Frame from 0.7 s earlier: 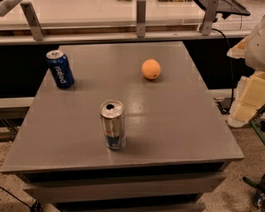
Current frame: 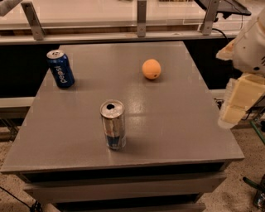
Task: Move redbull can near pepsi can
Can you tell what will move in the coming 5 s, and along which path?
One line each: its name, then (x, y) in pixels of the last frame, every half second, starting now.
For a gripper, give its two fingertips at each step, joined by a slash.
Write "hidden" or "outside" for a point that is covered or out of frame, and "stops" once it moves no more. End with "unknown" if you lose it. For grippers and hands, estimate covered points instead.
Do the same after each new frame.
silver and blue Red Bull can: (113, 125) (113, 125) (113, 125) (113, 125) (113, 125) (113, 125) (113, 125) (113, 125) (113, 121) (113, 117) (112, 118)
robot gripper with cream fingers: (224, 125)/(218, 56) (192, 129)/(180, 62) (161, 133)/(143, 68) (161, 136)/(143, 73) (157, 139)/(138, 77) (152, 142)/(131, 80) (147, 145)/(123, 84) (128, 144)/(105, 91) (117, 135)/(105, 99) (112, 127)/(108, 104) (111, 127)/(107, 104)

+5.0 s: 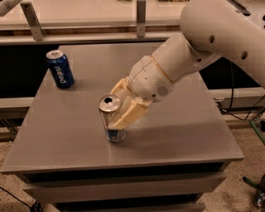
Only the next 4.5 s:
silver and blue Red Bull can: (112, 118) (104, 97) (100, 79) (98, 67) (98, 64) (93, 65) (88, 66) (84, 66) stops
robot gripper with cream fingers: (111, 127)/(107, 104) (102, 106)/(99, 83) (97, 87)/(94, 65) (95, 73)/(93, 53) (95, 69)/(95, 51) (89, 68)/(90, 51) (85, 72)/(86, 49) (82, 77)/(83, 48) (88, 78)/(89, 42) (95, 78)/(96, 36)

